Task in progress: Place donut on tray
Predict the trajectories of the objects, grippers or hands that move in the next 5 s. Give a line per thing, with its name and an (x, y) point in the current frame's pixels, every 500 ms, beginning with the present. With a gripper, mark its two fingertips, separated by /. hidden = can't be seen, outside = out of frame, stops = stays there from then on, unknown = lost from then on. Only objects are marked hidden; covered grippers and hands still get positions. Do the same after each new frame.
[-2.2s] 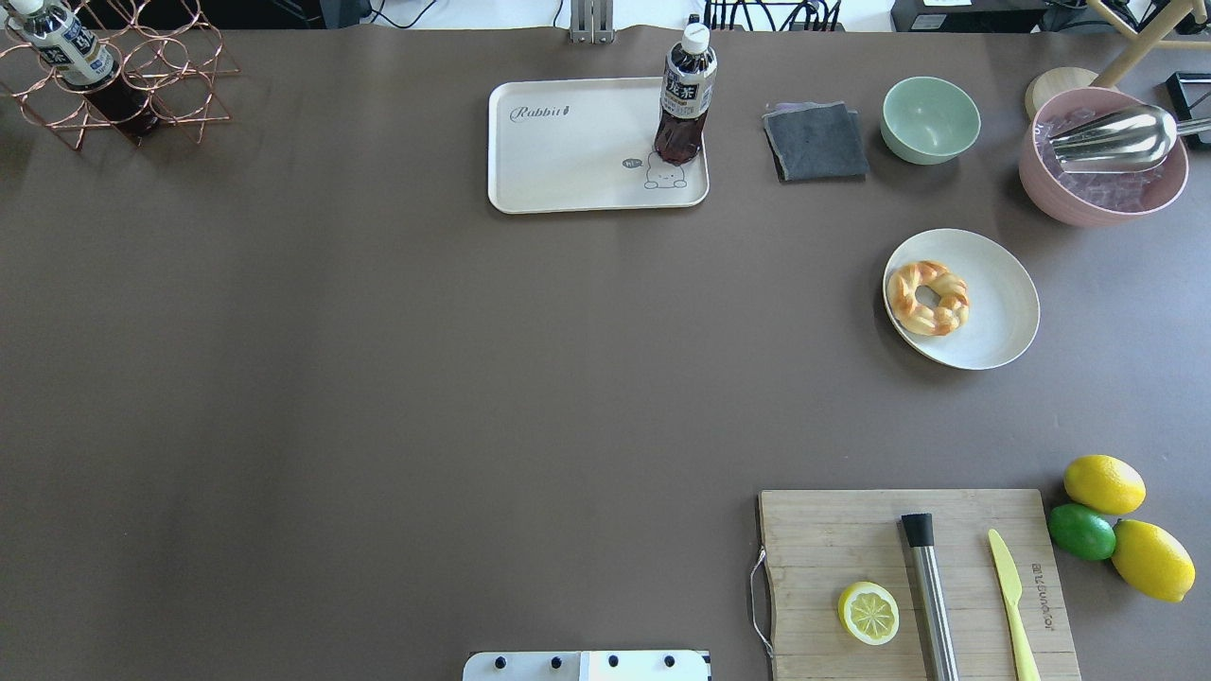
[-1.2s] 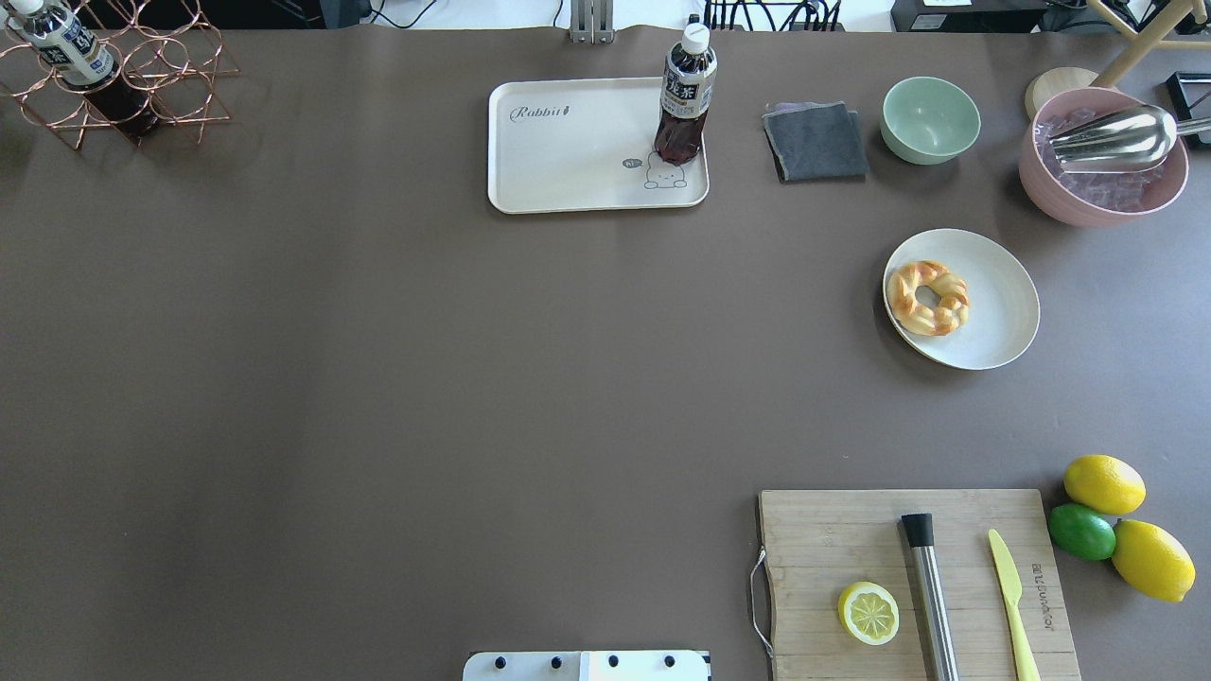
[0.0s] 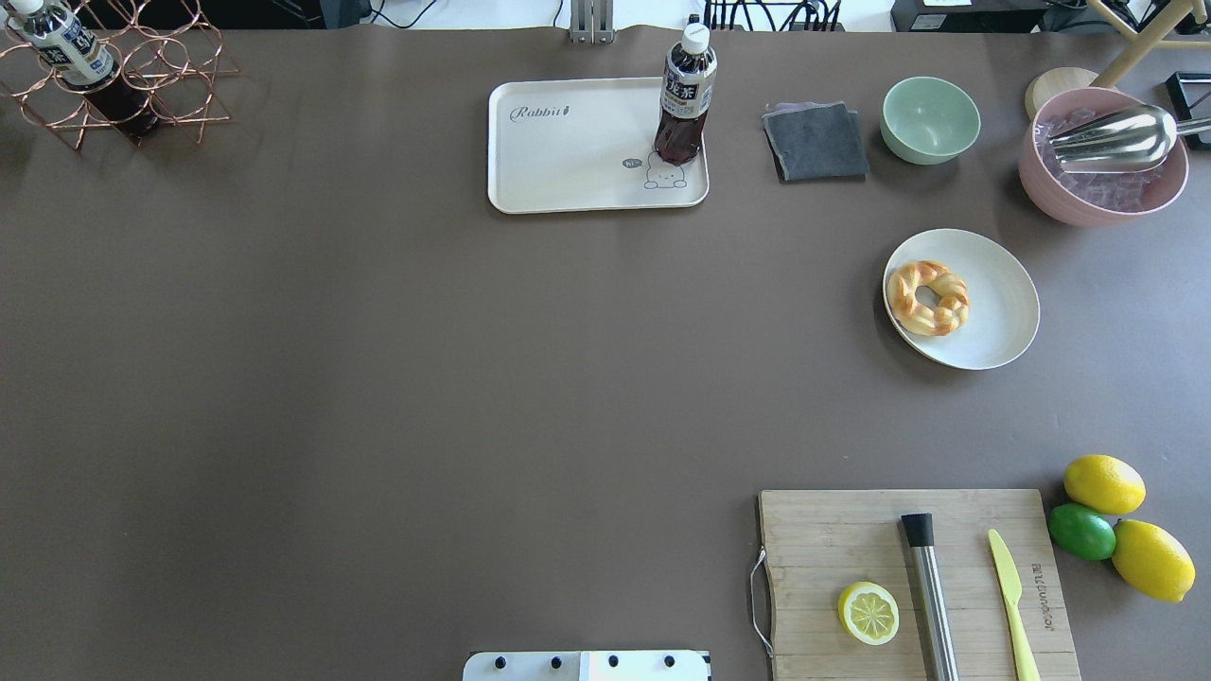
white round plate: (961, 299) (961, 299) (961, 299) (961, 299) (961, 299) (961, 299) (961, 299) (952, 302) (908, 278) (779, 230) (613, 204)
golden twisted donut: (929, 297) (929, 297) (929, 297) (929, 297) (929, 297) (929, 297) (929, 297) (921, 304) (879, 282) (755, 233) (595, 205)
robot's left gripper: outside outside outside outside outside outside outside outside outside outside (45, 167)/(106, 147)
robot's right gripper: outside outside outside outside (1121, 303)/(1185, 301) (1018, 304)/(1073, 310) (1011, 311)/(1047, 316) (1013, 313)/(1024, 316) (992, 295)/(994, 296) (862, 253)/(864, 254) (688, 234)/(690, 235)

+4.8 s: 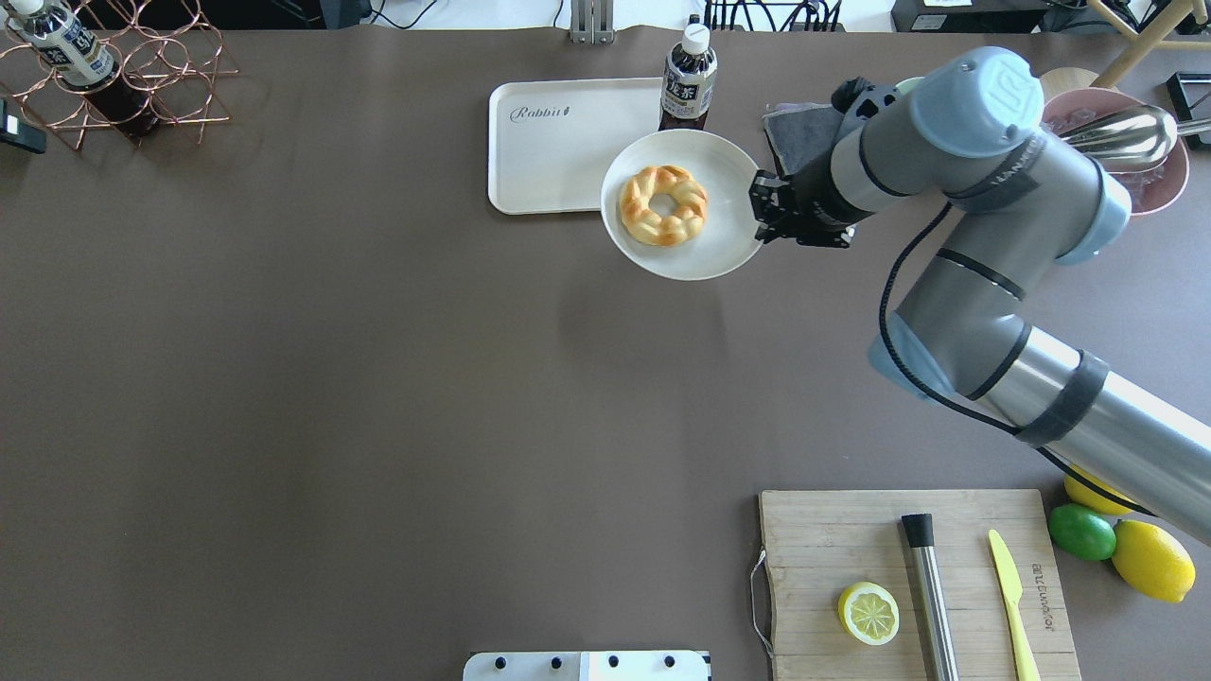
white round plate: (683, 204) (536, 204) (417, 223) (342, 234) (335, 230) (336, 226) (340, 227) (345, 229) (366, 207) (436, 123) (495, 85)
golden twisted donut: (664, 206) (519, 204) (403, 219) (330, 228) (325, 224) (327, 220) (331, 220) (336, 221) (352, 202) (416, 125) (474, 89)
robot's left gripper: outside/(36, 144) (104, 181)/(164, 157) (179, 211)/(240, 187) (211, 231)/(271, 211) (248, 239)/(274, 231) (257, 238)/(259, 237) (258, 240)/(260, 240) (259, 241)/(261, 241) (279, 227)/(280, 226) (355, 157)/(357, 156) (434, 123)/(435, 122)
robot's right gripper: (762, 233)/(764, 234) (614, 242)/(616, 244) (494, 268)/(496, 269) (415, 276)/(417, 277) (412, 270)/(414, 272) (413, 265)/(415, 267) (412, 266)/(413, 267) (404, 254)/(421, 268) (421, 239)/(489, 286) (579, 246)/(659, 282) (778, 216)/(858, 229)

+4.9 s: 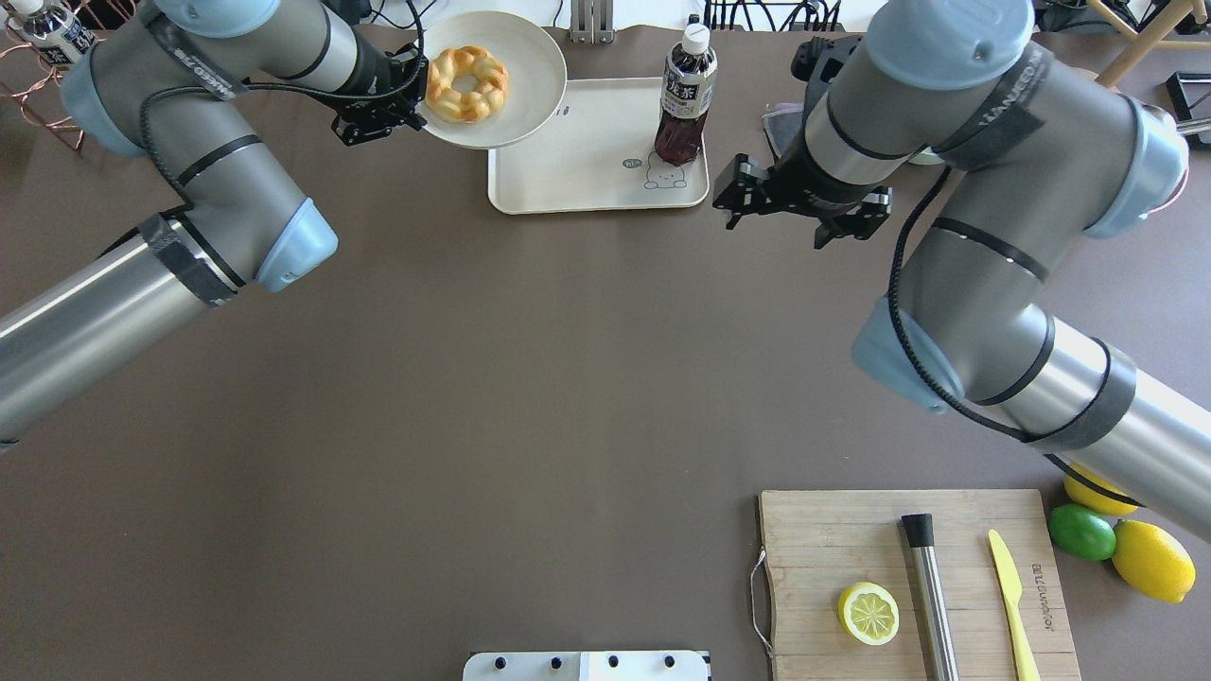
white round plate: (486, 79) (525, 105) (554, 129) (560, 138) stops
golden twisted donut: (466, 83) (507, 111) (537, 140) (540, 153) stops
robot's left gripper: (417, 123)/(419, 122) (475, 150)/(477, 149) (510, 170)/(512, 168) (488, 183)/(525, 148) (291, 218)/(358, 194) outside/(66, 215) outside outside outside outside outside
robot's right gripper: (732, 221)/(812, 238) (933, 211)/(1011, 210) (1056, 231)/(1132, 220) (1097, 229)/(1174, 218) (1192, 218)/outside outside outside outside stops

